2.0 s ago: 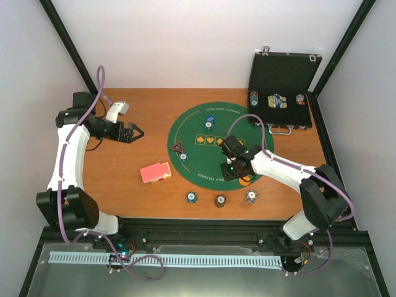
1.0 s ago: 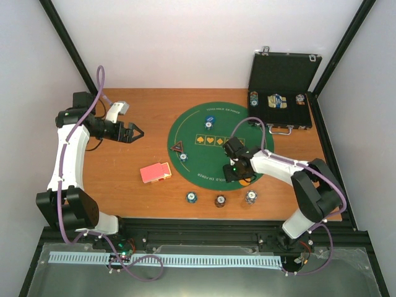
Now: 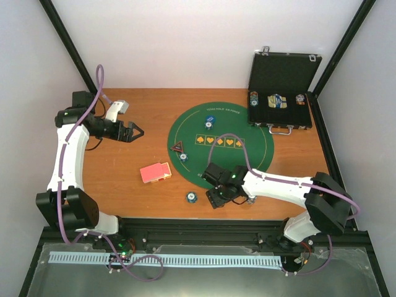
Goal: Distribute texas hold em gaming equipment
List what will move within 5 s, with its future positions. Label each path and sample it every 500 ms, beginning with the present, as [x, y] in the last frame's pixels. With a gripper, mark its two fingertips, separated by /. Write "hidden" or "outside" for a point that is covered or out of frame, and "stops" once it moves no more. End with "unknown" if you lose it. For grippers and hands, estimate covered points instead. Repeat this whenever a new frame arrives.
robot's right gripper: [212, 201]/[227, 193] [215, 202]/[225, 197] [214, 200]/[223, 195] [200, 178]/[208, 174] [191, 154]/[199, 151] [186, 150]/[194, 147] [183, 149]/[195, 145] [193, 151]/[207, 146] [213, 192]/[229, 185] [209, 198]/[225, 192] [213, 202]/[226, 197]

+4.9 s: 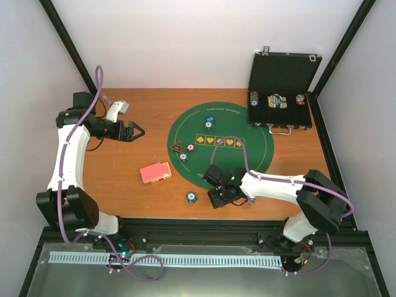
robot's right gripper: [213, 201]/[226, 196] [215, 200]/[224, 197] [209, 188]/[218, 185] [212, 133]/[221, 131] [216, 122]/[224, 121] [216, 123]/[224, 123] [215, 123]/[227, 122] [212, 143]/[228, 140] [211, 191]/[229, 186] [213, 201]/[229, 196] [213, 202]/[226, 199]

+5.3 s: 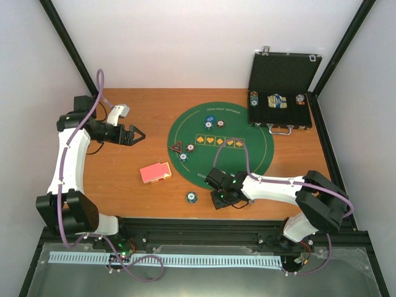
robot's right gripper: [215, 202]/[225, 199] [216, 200]/[225, 197] [225, 169]/[234, 168] [236, 168]/[245, 167] [237, 168]/[246, 167] [238, 168]/[253, 168] [237, 176]/[259, 177] [244, 190]/[262, 193] [244, 193]/[258, 196] [246, 194]/[256, 196] [249, 193]/[258, 194]

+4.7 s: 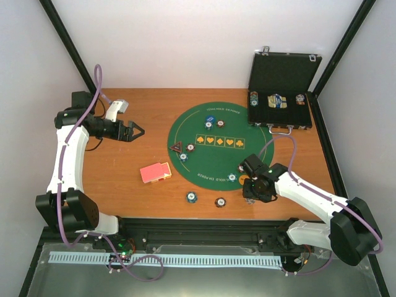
white-purple poker chips: [251, 196] hidden hidden hidden hidden [190, 137] stops
robot's right gripper: [246, 193]/[256, 195] [246, 182]/[256, 183] [212, 163]/[222, 162] [189, 147]/[198, 145] [184, 140]/[192, 138] [185, 138]/[193, 137] [184, 133]/[200, 131] [224, 169]/[245, 168] [240, 190]/[261, 193] [242, 195]/[257, 197] [243, 195]/[255, 196]

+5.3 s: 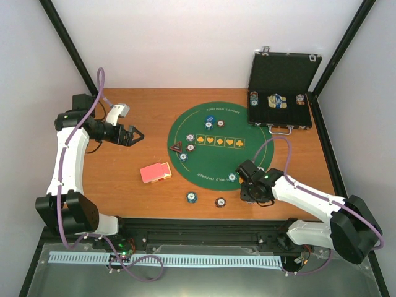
robot's right gripper: [245, 195]/[255, 196] [245, 187]/[255, 188] [234, 141]/[243, 142] [228, 127]/[236, 127] [226, 122]/[233, 123] [227, 123]/[236, 124] [228, 118]/[241, 119] [236, 159]/[255, 161] [243, 188]/[261, 192] [243, 195]/[258, 198] [244, 196]/[254, 198]

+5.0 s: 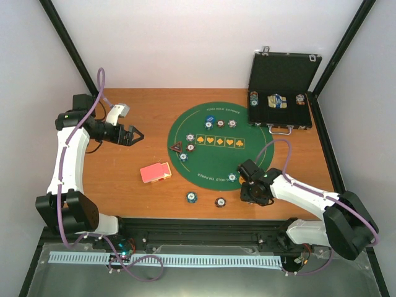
robot's left gripper: [127, 133]/[143, 137] [127, 133]/[143, 137] [128, 135]/[144, 139] [128, 136]/[144, 141] [127, 143]/[142, 151] [132, 161]/[143, 177] [139, 161]/[147, 181] [142, 165]/[149, 185] [144, 165]/[150, 184] [144, 169]/[150, 188] [143, 168]/[148, 187]
robot's right gripper: [245, 196]/[254, 198] [245, 190]/[255, 192] [250, 167]/[259, 170] [251, 165]/[260, 167] [246, 162]/[257, 164] [244, 148]/[266, 153] [236, 144]/[258, 148] [214, 152]/[236, 152] [207, 157]/[229, 156] stops

